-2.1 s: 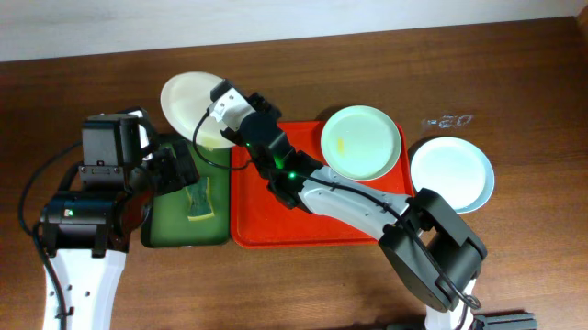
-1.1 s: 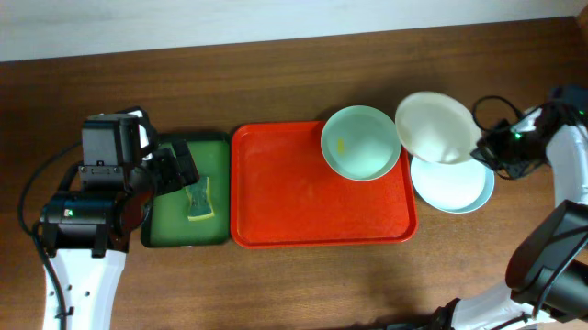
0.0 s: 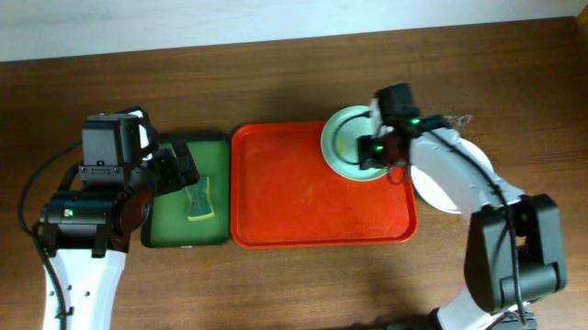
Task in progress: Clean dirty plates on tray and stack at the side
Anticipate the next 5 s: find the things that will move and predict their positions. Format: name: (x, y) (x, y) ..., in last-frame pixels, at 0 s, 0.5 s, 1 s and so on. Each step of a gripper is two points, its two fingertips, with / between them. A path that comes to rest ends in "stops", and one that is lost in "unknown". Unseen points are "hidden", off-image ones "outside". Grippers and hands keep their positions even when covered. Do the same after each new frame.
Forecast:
pale green plate: (360, 143) (362, 143) (314, 176) (311, 177) (306, 178) stops
robot's left gripper: (129, 168)/(182, 153) (129, 168)/(182, 153) (129, 168)/(182, 153) (129, 168)/(182, 153) (129, 168)/(182, 153) (129, 168)/(182, 153) (129, 168)/(182, 153) (129, 168)/(182, 153) (174, 195)/(194, 190) (189, 196)/(204, 193) (188, 199)/(202, 196)
robot's right gripper: (359, 158)/(381, 157) (318, 162)/(329, 158) (270, 191)/(277, 188) (352, 167)/(362, 167) (344, 178)/(344, 178) (339, 178)/(344, 178) (336, 168)/(344, 167) (342, 175)/(342, 175) stops

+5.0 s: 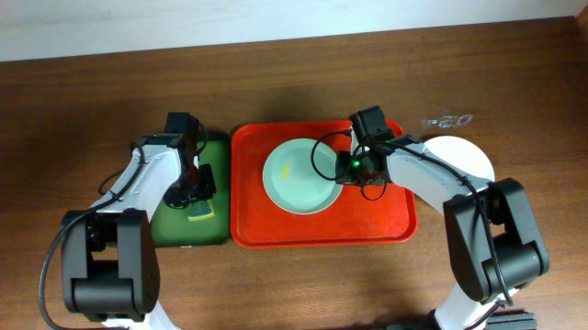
pale green plate: (303, 176) (302, 178) (297, 182) (291, 187) (285, 192) stops
green and yellow sponge: (199, 199) (195, 181) (212, 178) (234, 180) (256, 182) (257, 191) (261, 184) (275, 190) (275, 194) (257, 192) (209, 191)
robot's left gripper: (188, 199)/(202, 196) (192, 177)/(192, 177) (192, 168)/(192, 168) (212, 159)/(212, 159) (263, 173)/(263, 173) (259, 186)/(259, 186) (262, 173)/(262, 173) (280, 187)/(280, 187) (282, 193)/(282, 193) (258, 189)/(258, 189) (202, 168)/(202, 168)
robot's right gripper: (341, 176)/(341, 176) (336, 176)/(346, 177) (328, 191)/(328, 191) (324, 188)/(324, 188) stops

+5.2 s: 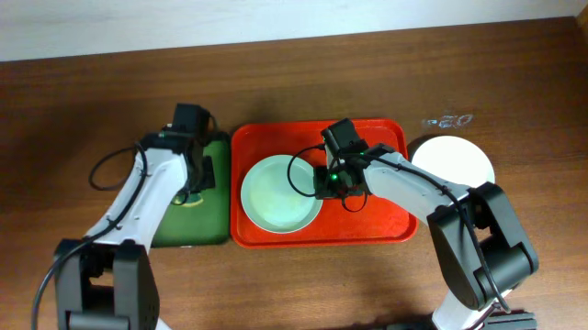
pale green plate: (282, 193) (282, 178) (282, 163) (255, 139) (189, 101) (194, 116) (281, 139) (411, 143) (454, 172) stops
robot's left gripper: (185, 183)/(185, 183) (164, 167)/(195, 160) (88, 178)/(129, 149) stops
robot's right gripper: (320, 190)/(321, 190) (316, 190)/(325, 190) (324, 191)/(324, 191) (278, 141)/(278, 141) (219, 90)/(220, 90) (215, 79)/(215, 79) (268, 126)/(268, 126) (494, 168)/(494, 168) (471, 180)/(503, 207) (375, 184)/(417, 190) (346, 191)/(387, 189)

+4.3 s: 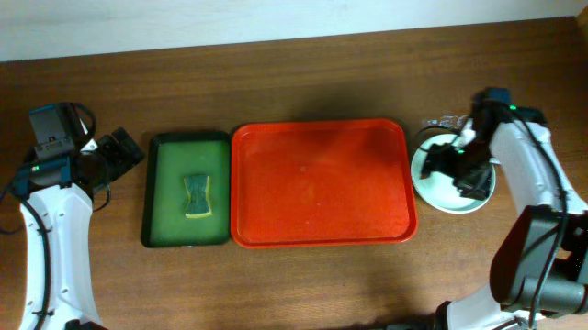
robot's left gripper: (88, 178)/(129, 148) (88, 178)/(129, 148) (88, 178)/(129, 148) (88, 178)/(129, 148) (88, 178)/(129, 149) (88, 178)/(129, 148) (88, 178)/(129, 148) (88, 178)/(129, 148) (88, 178)/(129, 148) (88, 178)/(129, 148) (95, 168)/(139, 141)
robot's right gripper: (422, 177)/(458, 194) (346, 191)/(387, 189) (346, 191)/(387, 189) (347, 185)/(389, 182) (377, 155)/(428, 149) (416, 191)/(465, 183) (427, 180)/(477, 171) (397, 198)/(443, 186) stops

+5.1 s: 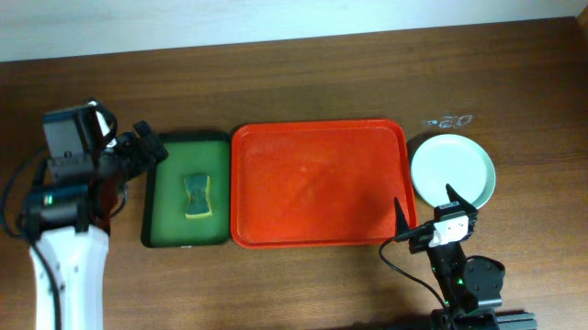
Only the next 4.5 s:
robot's left gripper: (102, 160)/(148, 135) (54, 192)/(114, 165) (94, 263)/(147, 242) (71, 219)/(127, 213) (124, 222)/(168, 208) (128, 223)/(178, 214) stops

